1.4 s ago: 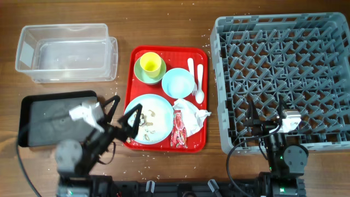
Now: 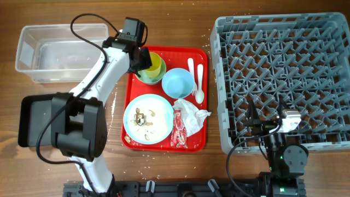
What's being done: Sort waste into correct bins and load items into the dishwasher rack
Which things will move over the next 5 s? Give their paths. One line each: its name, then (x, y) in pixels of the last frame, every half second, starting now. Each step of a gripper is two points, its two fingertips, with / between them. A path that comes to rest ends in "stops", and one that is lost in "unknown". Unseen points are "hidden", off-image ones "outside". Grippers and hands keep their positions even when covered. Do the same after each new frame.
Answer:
large white napkin: (191, 116) (191, 116) (191, 116) (186, 110) (174, 94) (120, 70) (81, 56) stops
red wrapper: (179, 130) (179, 130) (179, 130) (179, 130) (179, 130) (179, 130) (179, 130) (180, 130) (183, 130) (184, 131) (162, 99)
robot's left gripper: (137, 65)/(145, 63) (131, 64)/(141, 61) (171, 94)/(184, 94) (184, 112)/(194, 109) (190, 103)/(190, 103) (76, 42)/(77, 40) (120, 93)/(138, 82) (176, 121)/(197, 122) (179, 112)/(196, 115) (177, 112)/(187, 113) (187, 103)/(187, 103)

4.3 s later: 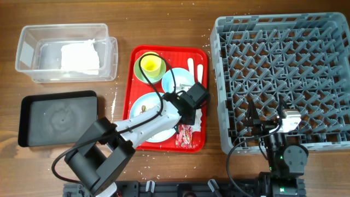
small crumpled white napkin: (192, 120) (192, 120) (191, 120) (191, 120) (191, 121) (171, 111) (123, 88) (74, 64) stops
red wrapper: (184, 130) (184, 131) (130, 50) (115, 53) (99, 56) (90, 58) stops
robot's left gripper: (174, 113)/(189, 115) (184, 115)/(184, 115) (116, 40)/(116, 40) (100, 52)/(112, 39) (186, 111)/(203, 119) (192, 116)/(199, 123) (149, 43)/(149, 43) (44, 61)/(64, 37) (9, 122)/(15, 88) (12, 122)/(18, 88) (12, 122)/(18, 88)
robot's right gripper: (251, 100)/(279, 99) (251, 100)/(279, 99) (251, 100)/(279, 99) (251, 100)/(280, 99) (251, 100)/(279, 99) (251, 100)/(279, 99) (251, 100)/(279, 99) (251, 100)/(280, 99) (271, 94)/(267, 96) (262, 5)/(282, 7) (124, 67)/(143, 46)

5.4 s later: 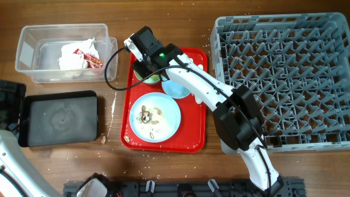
yellow cup: hidden hidden (179, 36) (208, 37) (248, 43) (249, 59) (250, 62) (252, 62) (256, 47) (248, 44) (246, 48)
robot's right gripper: (138, 68)/(148, 57) (145, 70)/(147, 69) (158, 48)/(158, 48) (225, 24)/(225, 24) (252, 40)/(252, 40) (253, 50)/(257, 52) (244, 54)/(252, 56) (247, 58)/(254, 59) (259, 44)/(259, 44) (248, 38)/(248, 38) (248, 44)/(249, 47)

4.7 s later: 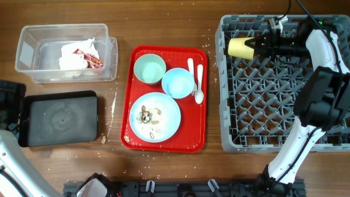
yellow cup: (242, 48) (248, 48) (251, 57) (251, 57) (254, 62) hidden (254, 61) stops
green bowl: (150, 69) (150, 69) (150, 69) (150, 69) (150, 69) (150, 69) (150, 69) (154, 63) (176, 36) (208, 29) (246, 37)
robot's right gripper: (245, 44)/(245, 44) (257, 46)/(260, 50) (237, 36)/(242, 37) (249, 43)/(249, 43) (263, 59)/(263, 59) (173, 68)/(182, 59) (128, 66)/(138, 58) (132, 82)/(139, 76) (141, 72)/(141, 72) (278, 18)/(278, 18) (280, 29)/(280, 29)

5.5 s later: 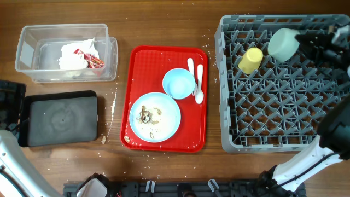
green bowl: (284, 45) (285, 49) (287, 52) hidden (287, 53) stops
light blue bowl: (178, 83) (178, 83) (178, 83) (178, 83) (178, 83) (178, 82) (242, 48) (255, 60) (268, 72) (275, 82) (278, 90)
robot's right gripper: (298, 38)/(297, 40) (301, 31)/(303, 33) (300, 55)/(301, 55) (211, 51)/(219, 51) (156, 82)/(163, 79) (164, 86)/(165, 86) (229, 47)/(229, 47) (266, 63)/(266, 63) (274, 66)/(274, 67) (307, 66)/(316, 77) (191, 71)/(210, 68)

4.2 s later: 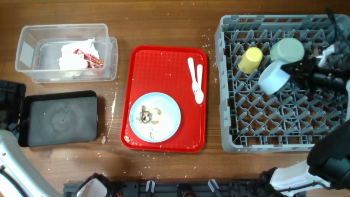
light blue bowl: (274, 78) (276, 86) (279, 94) (279, 94) (279, 94) hidden (279, 94) (279, 94) (279, 94) (279, 94) hidden
white plastic fork: (194, 77) (194, 77) (194, 77) (194, 77) (192, 76) (204, 59) (244, 41) (243, 45) hidden hidden hidden
white plastic spoon: (200, 85) (200, 85) (200, 85) (200, 85) (200, 85) (200, 85) (200, 85) (200, 85) (200, 85) (201, 82) (206, 70)
robot's right gripper: (282, 68)/(284, 72) (255, 60)/(267, 65) (187, 62)/(207, 59) (186, 70)/(197, 69) (189, 75)/(195, 74) (194, 70)/(197, 70) (260, 38)/(263, 38) (237, 47)/(241, 47) (199, 64)/(207, 64) (195, 82)/(203, 82) (198, 87)/(200, 87)

